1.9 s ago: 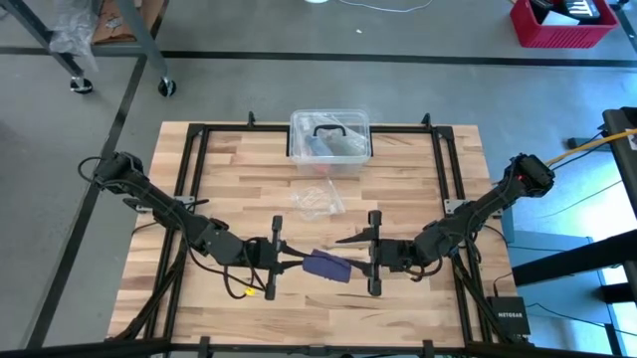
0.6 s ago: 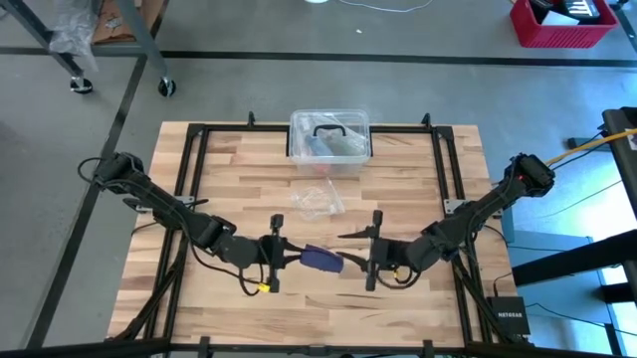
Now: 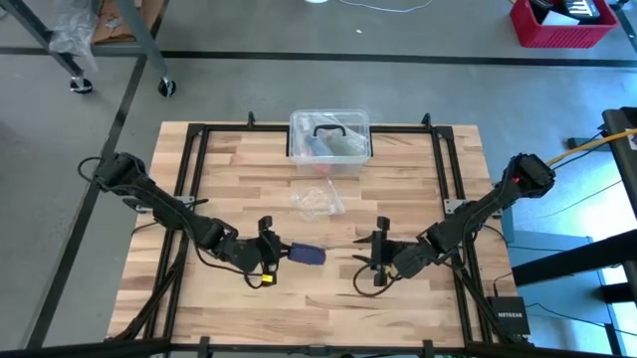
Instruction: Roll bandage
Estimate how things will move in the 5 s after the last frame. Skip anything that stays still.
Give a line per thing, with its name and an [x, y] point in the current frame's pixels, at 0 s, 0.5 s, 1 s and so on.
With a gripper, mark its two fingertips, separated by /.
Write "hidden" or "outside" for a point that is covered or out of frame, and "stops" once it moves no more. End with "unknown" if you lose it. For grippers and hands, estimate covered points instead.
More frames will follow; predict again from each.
purple bandage: [307, 254] [305, 245] [299, 253] [299, 253] [299, 253] [299, 253] [299, 255] [300, 257] [300, 260] [299, 263] [298, 266]
clear plastic bag: [318, 201] [318, 201] [318, 201] [318, 201] [318, 201] [318, 201] [328, 209] [338, 216] [345, 223] [348, 229] [348, 230]
robot's left gripper: [294, 250]/[294, 251] [292, 242]/[293, 244] [288, 249]/[289, 257] [287, 232]/[289, 240] [307, 192]/[311, 200] [314, 200]/[318, 207] [318, 209]/[321, 216] [319, 216]/[321, 223] [342, 246]/[340, 255] [350, 249]/[349, 258] [332, 231]/[331, 239]
robot's right gripper: [352, 255]/[353, 242] [353, 254]/[355, 241] [354, 255]/[355, 243] [353, 256]/[354, 244] [352, 254]/[353, 242] [352, 254]/[353, 242] [354, 257]/[354, 245] [352, 255]/[352, 243] [355, 243]/[357, 231] [359, 253]/[359, 240] [371, 252]/[372, 238]

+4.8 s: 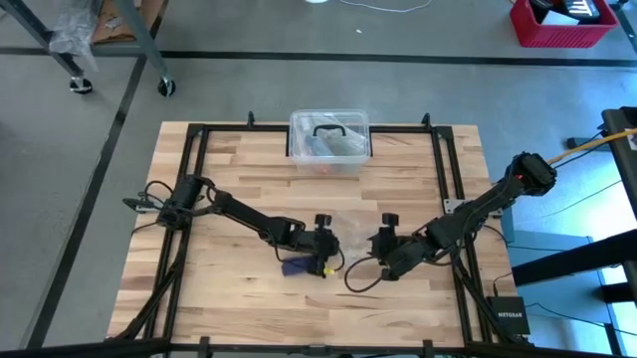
purple bandage: [299, 266] [297, 266] [295, 266] [286, 269] [281, 271] stops
clear plastic bag: [349, 233] [347, 226] [346, 220] [344, 215] [344, 212] [346, 212] [348, 215] [350, 230] [351, 243] [352, 247] [355, 246]
robot's left gripper: [336, 241]/[335, 249] [335, 232]/[333, 240] [348, 240]/[346, 248] [339, 232]/[338, 240] [339, 228]/[339, 236] [333, 227]/[334, 235] [334, 232]/[334, 232] [336, 239]/[336, 239] [334, 254]/[334, 254] stops
robot's right gripper: [367, 251]/[368, 239] [376, 249]/[377, 231] [373, 236]/[376, 222] [373, 240]/[375, 226] [373, 240]/[375, 227] [371, 241]/[374, 227] [373, 250]/[374, 236] [377, 246]/[378, 232] [368, 255]/[367, 239] [371, 259]/[369, 244] [366, 257]/[365, 242]

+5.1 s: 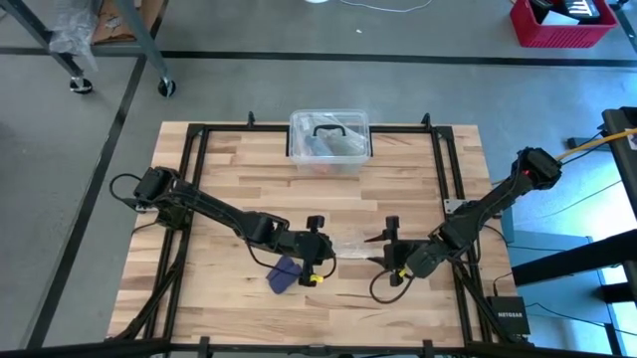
robot's left gripper: [334, 253]/[334, 253] [335, 254]/[335, 254] [335, 252]/[335, 252] [335, 241]/[335, 250] [345, 236]/[345, 246] [359, 237]/[359, 247] [360, 240]/[360, 250] [362, 239]/[362, 249] [361, 243]/[361, 246] [357, 242]/[357, 244] [354, 242]/[354, 244]

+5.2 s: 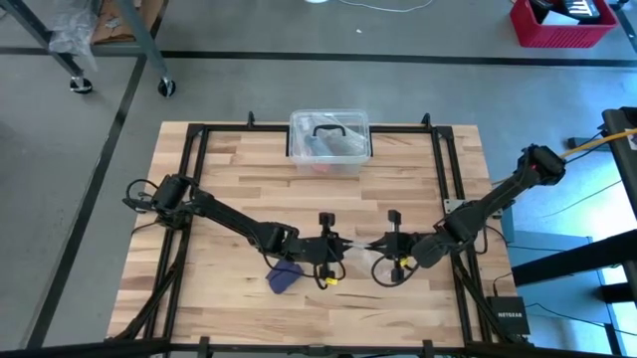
clear plastic bag: [358, 254] [360, 255] [361, 255] [362, 255] [362, 255] [362, 254] [362, 255] [363, 260] [362, 261] [342, 247] [305, 217]
robot's left gripper: [351, 240]/[351, 242] [338, 240]/[338, 242] [342, 239]/[342, 248] [349, 238]/[350, 250] [350, 240]/[350, 251] [350, 237]/[350, 248] [350, 237]/[350, 248] [354, 244]/[353, 254] [350, 253]/[350, 253] [333, 240]/[333, 240] [288, 216]/[288, 216]
robot's right gripper: [366, 248]/[366, 248] [376, 247]/[376, 247] [377, 246]/[377, 246] [372, 250]/[372, 250] [372, 251]/[372, 250] [372, 253]/[372, 253] [370, 255]/[370, 255] [367, 257]/[367, 256] [364, 258]/[364, 258] [360, 243]/[361, 229] [332, 261]/[330, 243]

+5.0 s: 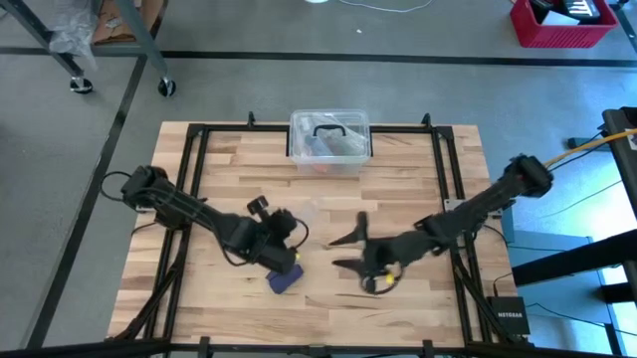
clear plastic bag: [305, 217] [323, 235] [323, 239] [325, 237] [324, 236] [318, 232] [315, 230] [315, 230] [321, 236] stops
robot's left gripper: [288, 216]/[288, 216] [317, 230]/[317, 230] [318, 235]/[318, 235] [315, 232]/[315, 232] [316, 236]/[316, 236] [313, 228]/[313, 228] [309, 221]/[309, 221] [309, 222]/[309, 222] [315, 231]/[315, 231] stops
robot's right gripper: [332, 261]/[330, 243] [320, 252]/[319, 240] [321, 248]/[319, 237] [324, 252]/[321, 242] [322, 241]/[320, 230] [322, 256]/[319, 245] [325, 242]/[324, 231] [324, 255]/[324, 242] [322, 249]/[321, 236] [322, 255]/[320, 242] [318, 247]/[317, 235]

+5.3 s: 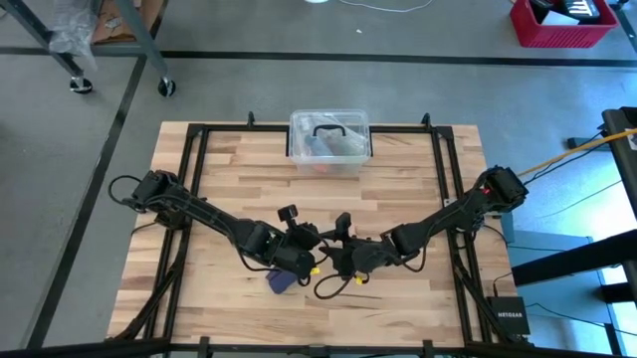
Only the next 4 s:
robot's right gripper: [319, 247]/[318, 235] [319, 252]/[317, 239] [318, 250]/[317, 237] [318, 255]/[316, 242] [321, 267]/[317, 255] [322, 270]/[318, 258] [321, 266]/[317, 253] stops

